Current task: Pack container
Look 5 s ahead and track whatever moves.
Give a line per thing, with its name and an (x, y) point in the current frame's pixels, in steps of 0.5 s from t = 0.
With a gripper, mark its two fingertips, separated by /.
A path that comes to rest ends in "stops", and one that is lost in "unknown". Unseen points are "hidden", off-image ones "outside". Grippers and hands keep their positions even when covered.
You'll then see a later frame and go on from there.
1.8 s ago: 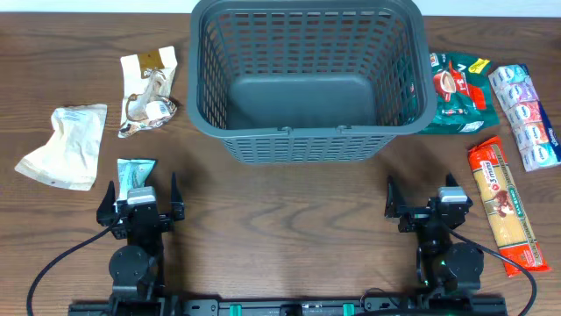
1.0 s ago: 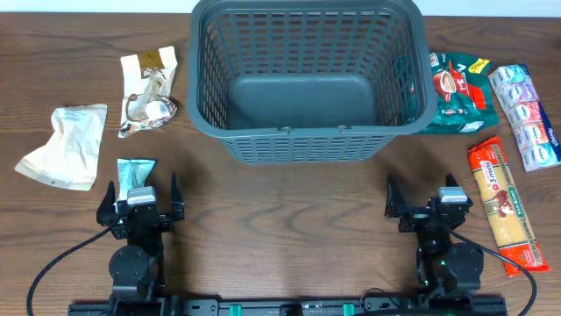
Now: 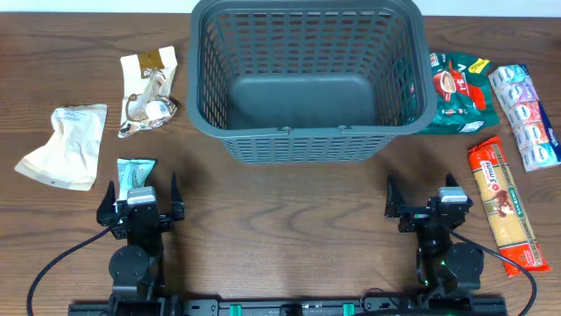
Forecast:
robot's right gripper: (393, 179)/(440, 176) (393, 179)/(439, 176) (393, 179)/(440, 176) (393, 179)/(440, 176) (397, 177)/(444, 177) (399, 176)/(446, 177) (405, 170)/(452, 171) (413, 166)/(463, 167) (408, 170)/(455, 171) (429, 140)/(483, 147) (494, 80)/outside

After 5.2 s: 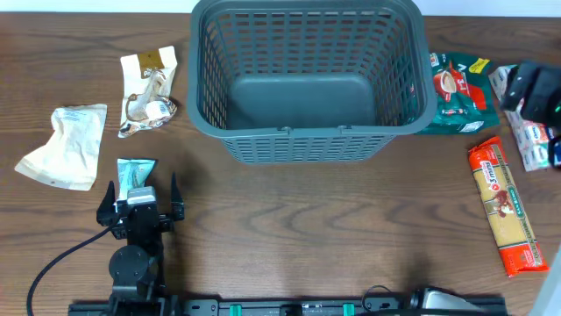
robot's right gripper: (517, 76)/outside (476, 89)/(526, 92) (466, 84)/(510, 88) (456, 71)/(501, 72) (438, 89)/(477, 90) (426, 87)/(463, 84) (427, 85)/(468, 83) (431, 80)/(471, 80) (419, 98)/(456, 99) (427, 100)/(445, 100) (436, 98)/(437, 98)

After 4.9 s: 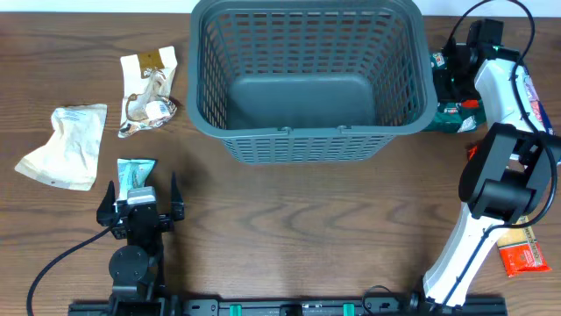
green coffee bag: (451, 92) (450, 97) (465, 73) (513, 46) (458, 40) (389, 50) (345, 62) (353, 64) (359, 66) (355, 72) (350, 82)
robot's right gripper: (436, 98)/(437, 98) (437, 103)/(439, 103) (473, 75)/(475, 75) (530, 54)/(532, 54) (486, 28)/(488, 28) (379, 52)/(381, 51) (354, 53)/(355, 52) (374, 56)/(376, 55) (364, 70)/(366, 69) (359, 76)/(361, 76) (356, 80)/(357, 80)

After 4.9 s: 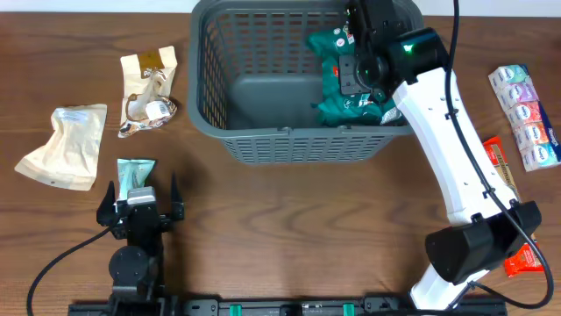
green coffee bag: (352, 77) (339, 100) stops
robot's right gripper: (356, 80)/(357, 80) (331, 78)/(378, 72) (377, 42)/(433, 40) (511, 83)/outside (516, 137)/outside (469, 175)/(520, 192) (452, 175)/(492, 192) (464, 181)/(503, 201) (477, 163)/(521, 179) (463, 172)/(501, 184) (485, 187)/(520, 207)

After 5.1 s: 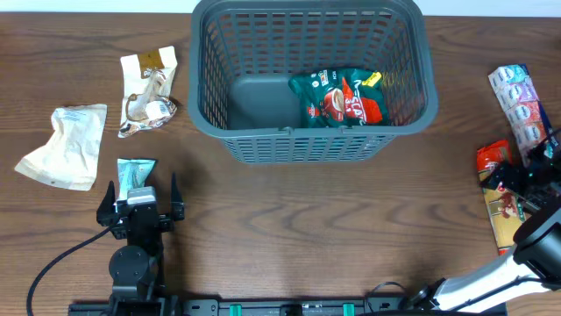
red-ended spaghetti packet: (506, 208) (483, 188) (434, 154) (437, 156) stops
robot's right gripper: (486, 186)/(520, 208) (456, 147)/(487, 167) (412, 124)/(440, 141) (430, 141)/(464, 146) (426, 134)/(457, 127) (413, 145)/(443, 129) (416, 156)/(448, 142) (413, 161)/(446, 149) (419, 162)/(451, 152) (433, 156)/(437, 154) (434, 152)/(437, 152)

